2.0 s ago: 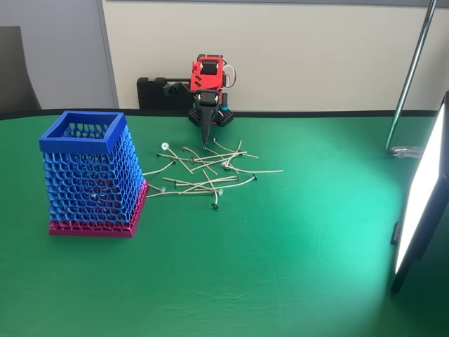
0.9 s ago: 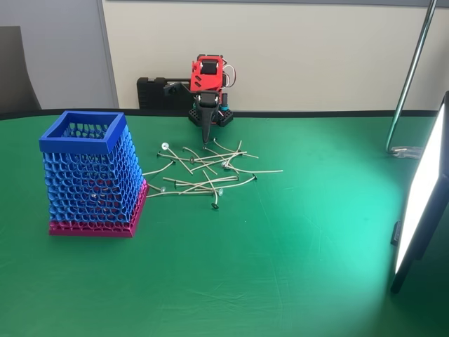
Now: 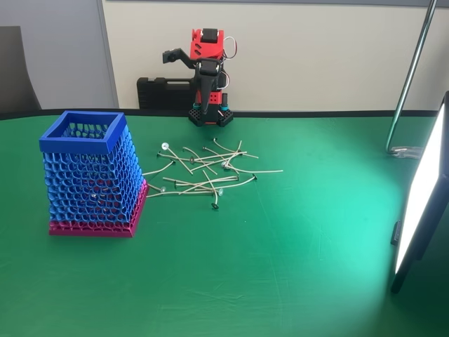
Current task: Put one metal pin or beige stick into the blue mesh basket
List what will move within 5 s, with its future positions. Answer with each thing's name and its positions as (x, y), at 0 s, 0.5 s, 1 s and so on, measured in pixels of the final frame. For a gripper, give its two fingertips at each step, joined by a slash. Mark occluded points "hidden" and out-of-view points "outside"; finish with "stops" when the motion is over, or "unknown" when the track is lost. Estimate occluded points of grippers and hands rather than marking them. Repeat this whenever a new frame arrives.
gripper: (205, 117)/(205, 117) (205, 109)/(205, 109) (219, 121)/(219, 121) (227, 135)/(227, 135) (230, 145)/(230, 145) (227, 154)/(227, 154) (231, 161)/(238, 161) (232, 167)/(245, 167) (231, 173)/(244, 173) (231, 176)/(244, 176) (232, 178)/(243, 178)

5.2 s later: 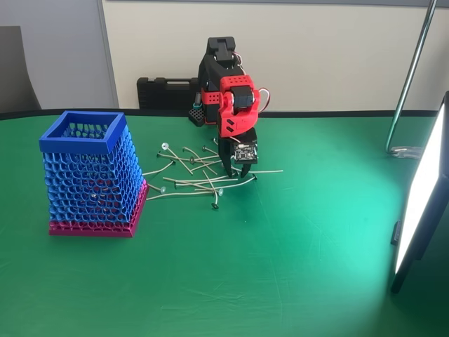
gripper: (232, 177)/(242, 178) (237, 177)/(247, 177) (241, 173)/(251, 171) (238, 170)/(248, 169) (231, 169)/(242, 166) (225, 167)/(236, 163) (225, 170)/(236, 165) (228, 172)/(239, 167) (228, 173)/(239, 169) (229, 175)/(236, 173) (230, 176)/(232, 175)

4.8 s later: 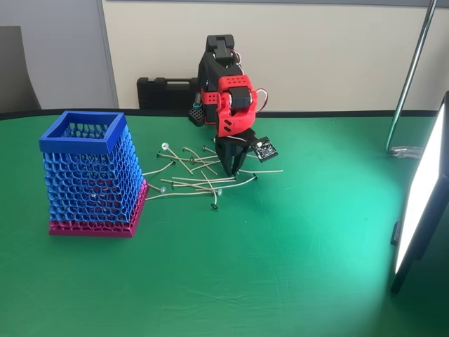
gripper: (230, 175)/(232, 174) (231, 177)/(231, 177) (232, 176)/(233, 176) (233, 173)/(234, 173) (235, 173)/(243, 171) (233, 174)/(243, 173) (231, 175)/(240, 174) (232, 178)/(240, 178) (231, 179)/(238, 178) stops

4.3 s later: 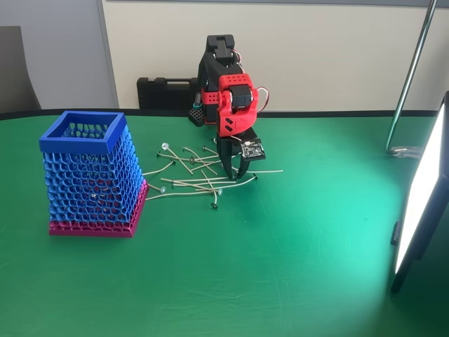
beige stick with metal base: (204, 179) (205, 175) (205, 172) (206, 168) (203, 135) (169, 100) (119, 93) (99, 96) (79, 101) (68, 108) (76, 136)
gripper: (232, 179)/(238, 178) (234, 179)/(238, 178) (234, 178)/(234, 178) (237, 168)/(237, 168) (235, 135)/(236, 135) (190, 98)/(190, 98) (127, 84)/(127, 84) (103, 87)/(103, 87) (68, 80)/(68, 80) (77, 108)/(77, 108) (82, 123)/(83, 123)

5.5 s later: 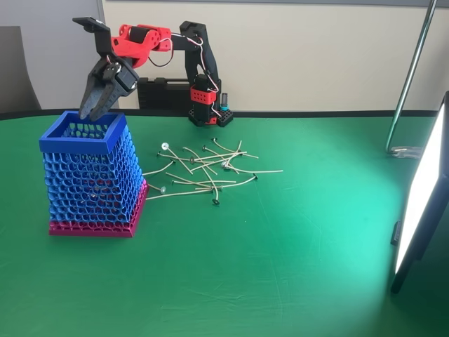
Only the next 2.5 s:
gripper: (78, 119)/(88, 121) (92, 100)/(92, 100) (179, 96)/(179, 96) (209, 118)/(209, 118) (212, 143)/(212, 143) (212, 144)/(212, 144)

